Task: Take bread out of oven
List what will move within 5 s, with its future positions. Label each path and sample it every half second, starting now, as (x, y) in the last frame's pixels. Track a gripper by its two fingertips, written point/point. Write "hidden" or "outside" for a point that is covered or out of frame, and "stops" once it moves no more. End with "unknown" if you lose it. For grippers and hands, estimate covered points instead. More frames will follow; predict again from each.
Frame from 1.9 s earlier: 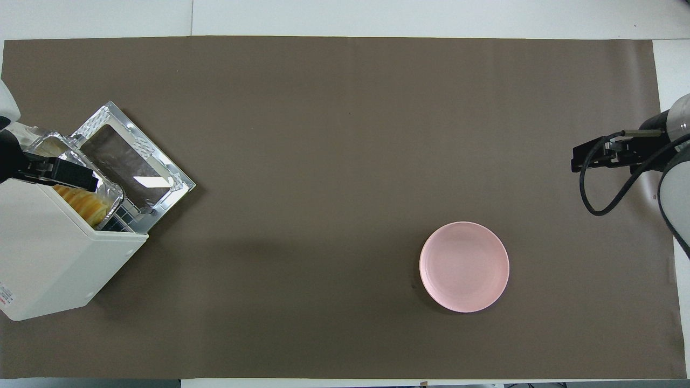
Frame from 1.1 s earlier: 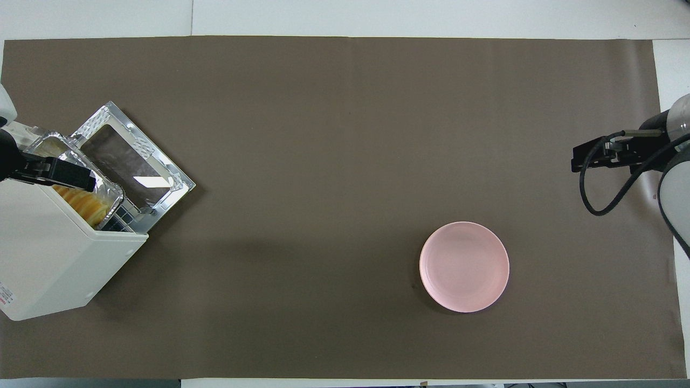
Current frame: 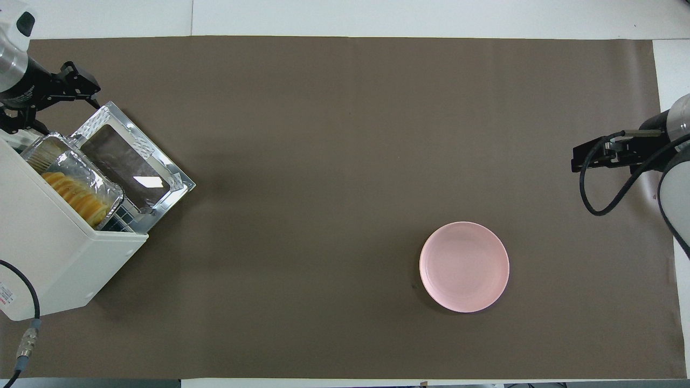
aluminium foil tray: (71, 182) (71, 182) (71, 182) (71, 182) (77, 177) (122, 155) (228, 147) (305, 154) (349, 170) (361, 176) (363, 179)
golden ridged bread roll: (74, 198) (74, 198) (74, 198) (74, 198) (80, 189) (124, 162) (226, 149) (299, 157) (342, 174) (353, 180) (355, 183)
robot's left gripper: (90, 103)/(42, 127) (103, 134)/(68, 165) (116, 148)/(82, 177) (121, 150)/(88, 177) (108, 163)/(103, 166) (153, 127)/(153, 127) (279, 145)/(279, 145) (348, 161)/(347, 161) (380, 175)/(379, 175) (387, 180)/(387, 180) (396, 179)/(379, 177)

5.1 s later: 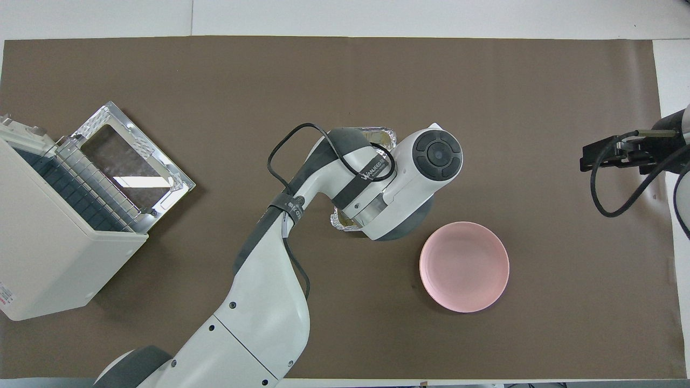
aluminium foil tray: (363, 179) (363, 179) (363, 179) (363, 179) (363, 179) (386, 167) (433, 145) (480, 146) (473, 152) stops
golden ridged bread roll: (355, 183) (355, 183) (355, 183) (355, 183) (355, 183) (378, 173) (425, 153) (469, 155) (461, 160) stops
robot's left gripper: (400, 176)/(377, 174) (357, 130)/(312, 139) (169, 116)/(113, 127) (104, 177)/(45, 180) (78, 192)/(20, 191) (84, 191)/(26, 189) stops
robot's right gripper: (641, 168)/(585, 165) (594, 163)/(540, 167) (477, 157)/(431, 161) (422, 174)/(382, 177) (415, 189)/(385, 188) (398, 188)/(397, 188) (469, 152)/(469, 152) (504, 164)/(503, 164) (501, 165)/(493, 164) (510, 154)/(473, 153) (490, 164)/(453, 164)

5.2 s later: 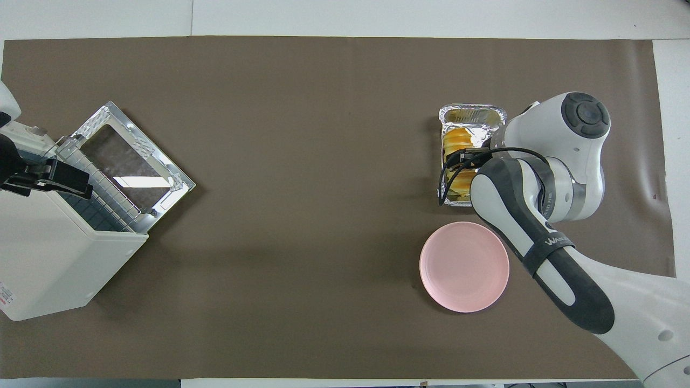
golden ridged bread roll: (459, 162) (459, 162) (460, 159) (470, 175) (483, 231) (467, 270) stops
robot's right gripper: (489, 169)/(453, 168) (477, 173)/(458, 172) (467, 171)/(463, 171) (489, 173)/(486, 173) (491, 249)/(488, 249) (473, 283)/(470, 282) (470, 284)/(467, 284) (482, 278)/(459, 276) (572, 227)/(520, 224) (643, 170)/(584, 171) (646, 184)/(587, 185)

